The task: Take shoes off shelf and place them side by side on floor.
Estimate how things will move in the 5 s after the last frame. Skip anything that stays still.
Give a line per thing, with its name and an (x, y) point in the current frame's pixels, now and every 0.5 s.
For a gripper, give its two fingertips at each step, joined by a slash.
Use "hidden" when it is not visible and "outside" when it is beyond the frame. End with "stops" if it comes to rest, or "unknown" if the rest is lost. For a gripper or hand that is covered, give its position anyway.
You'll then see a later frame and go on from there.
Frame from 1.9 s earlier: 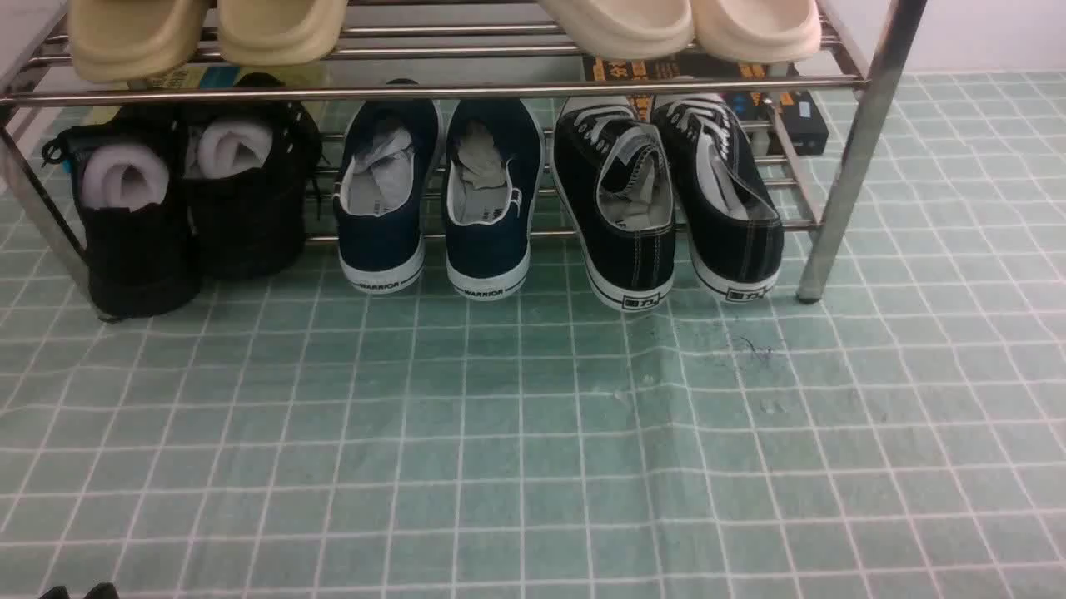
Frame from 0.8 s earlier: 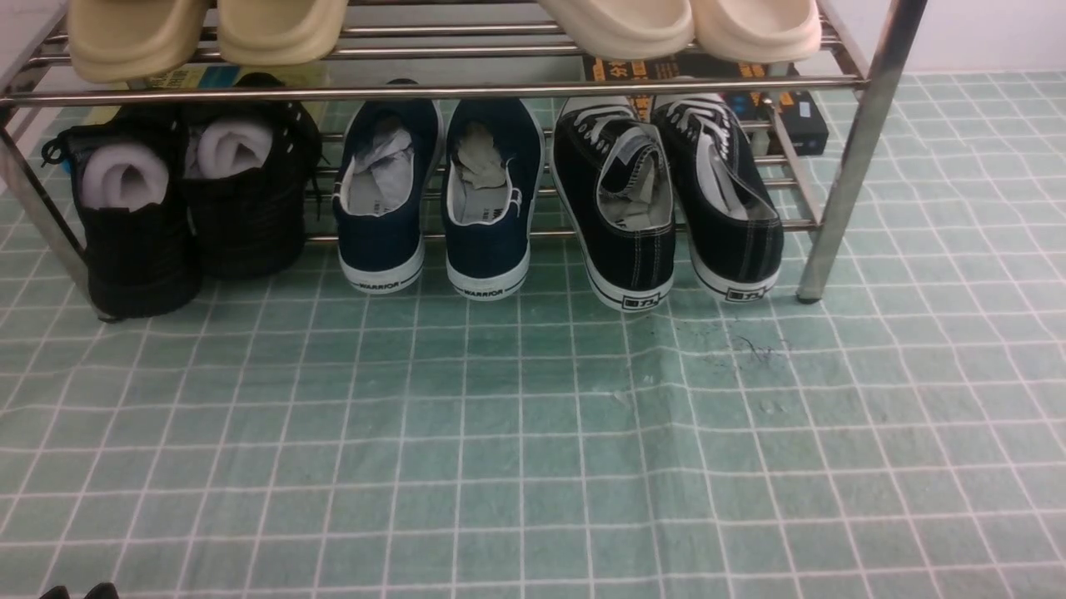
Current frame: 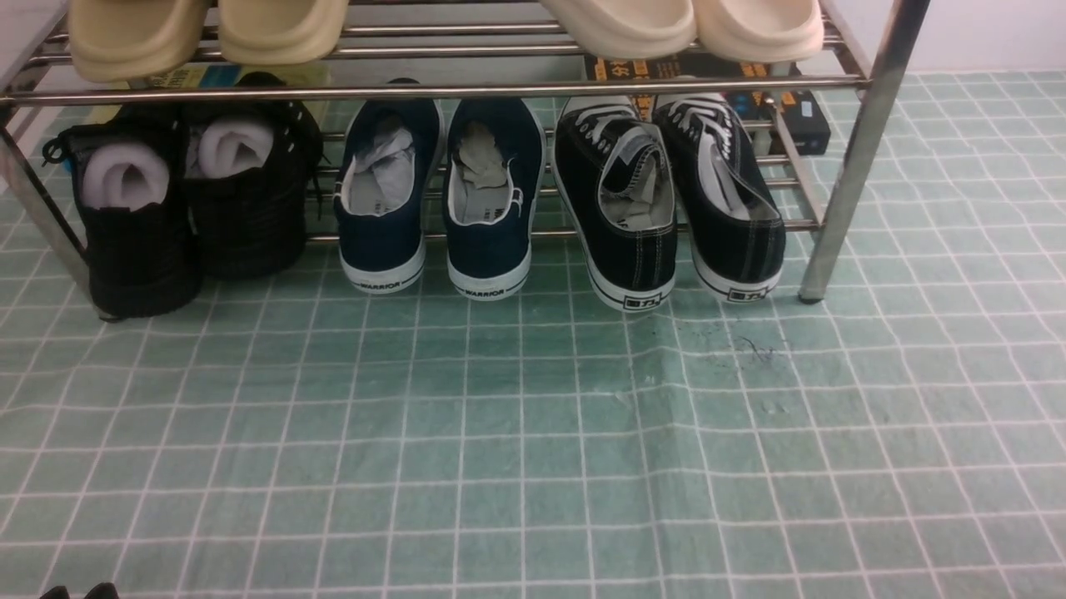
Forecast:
black canvas sneaker with white laces: (721, 193) (721, 193) (721, 193) (721, 193) (721, 193) (753, 203) (847, 205) (856, 402) (813, 370) (793, 372) (782, 399)
robot's right gripper: outside (1028, 502)/(1031, 502) (807, 385)/(809, 385) (745, 207)/(756, 204) (695, 222)/(742, 210) (720, 223)/(722, 222) (859, 155)/(862, 154) (857, 440)/(860, 439) (807, 365)/(810, 364) (814, 351)/(818, 349) (758, 403)/(784, 395)

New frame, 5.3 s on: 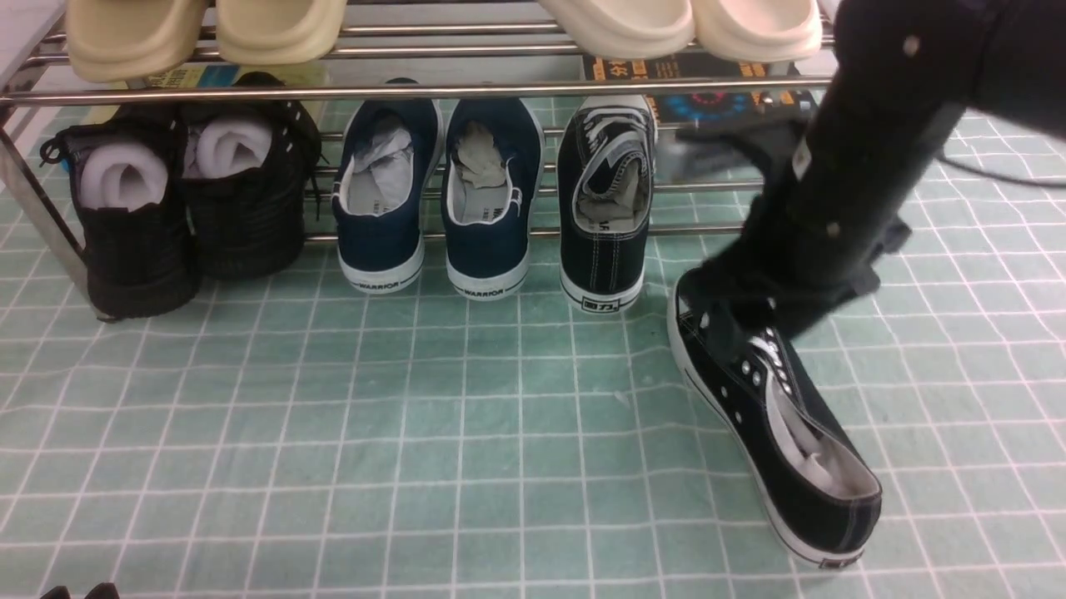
black canvas sneaker with white laces: (606, 201) (606, 201) (606, 201) (627, 247) (653, 305) (680, 363) (636, 376) (626, 423) stops
robot's right gripper: (716, 347)/(775, 326) (554, 195)/(609, 187) (537, 234)/(578, 228) (604, 209)/(605, 208) (721, 202)/(724, 201) (665, 367)/(668, 366) (611, 368)/(619, 365) (598, 394)/(655, 371) (787, 145)/(787, 145) outside outside

